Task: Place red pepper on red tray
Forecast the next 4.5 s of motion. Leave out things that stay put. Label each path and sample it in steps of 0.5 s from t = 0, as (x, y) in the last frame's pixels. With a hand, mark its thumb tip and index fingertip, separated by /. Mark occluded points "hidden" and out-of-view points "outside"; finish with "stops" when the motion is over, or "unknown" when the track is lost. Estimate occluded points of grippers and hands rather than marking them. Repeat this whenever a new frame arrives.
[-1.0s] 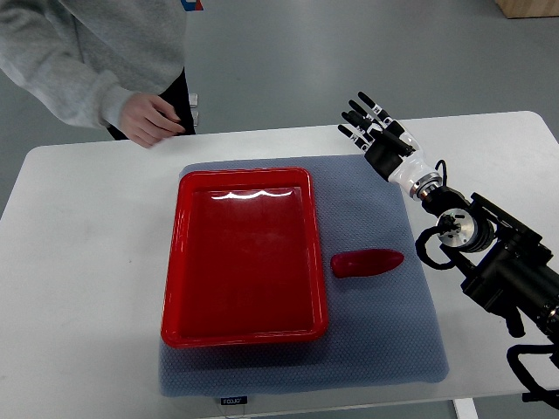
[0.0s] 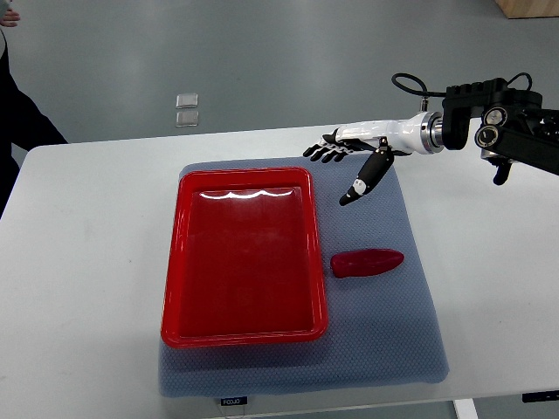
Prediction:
red pepper: (366, 263) (366, 263) (366, 263) (368, 255) (371, 244) (353, 213) (276, 212) (239, 237) stops
black and white robot hand: (341, 203)/(305, 155) (352, 237)/(314, 189) (363, 271)/(324, 223) (367, 269)/(332, 232) (370, 259)/(341, 233) (352, 227)/(326, 208) (276, 224)/(249, 206) (240, 257)/(207, 223) (275, 219)/(244, 174) (329, 137)/(311, 89)

